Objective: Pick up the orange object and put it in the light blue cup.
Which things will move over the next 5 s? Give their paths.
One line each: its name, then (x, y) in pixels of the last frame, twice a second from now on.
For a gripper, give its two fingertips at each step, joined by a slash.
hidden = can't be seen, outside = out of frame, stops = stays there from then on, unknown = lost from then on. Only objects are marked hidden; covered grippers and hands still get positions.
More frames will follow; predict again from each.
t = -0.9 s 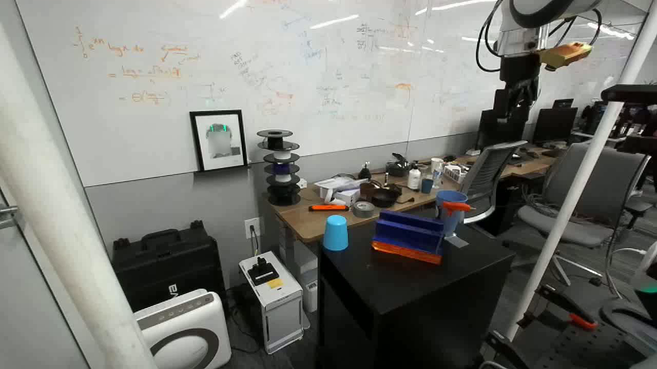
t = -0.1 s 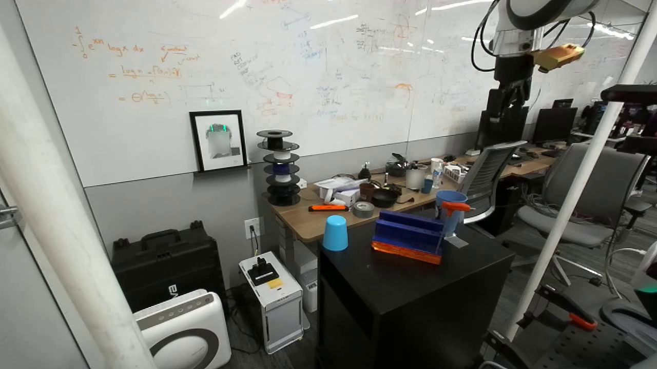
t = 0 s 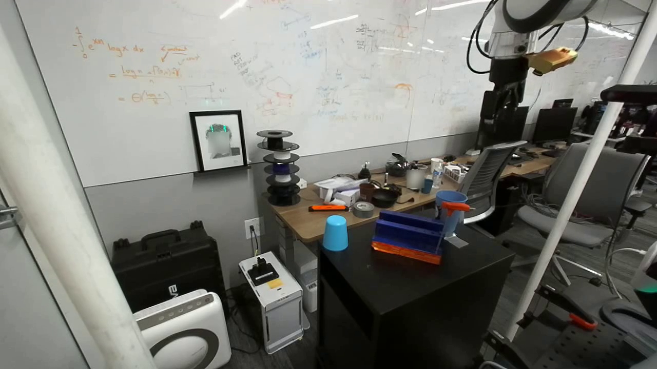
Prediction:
orange T-handle hex key: (453, 214) (453, 214) (453, 214) (453, 214) (453, 214) (453, 214) (453, 215) (451, 202) (454, 174) (463, 147) (462, 165)
gripper: (506, 123)/(489, 133) (446, 158)/(437, 165) (445, 188)/(450, 195) (454, 196)/(466, 211) (451, 192)/(463, 210) (454, 207)/(461, 218) (460, 213)/(462, 217) (460, 200)/(462, 204) (464, 173)/(465, 176) (475, 143)/(474, 146) (472, 163)/(472, 166)

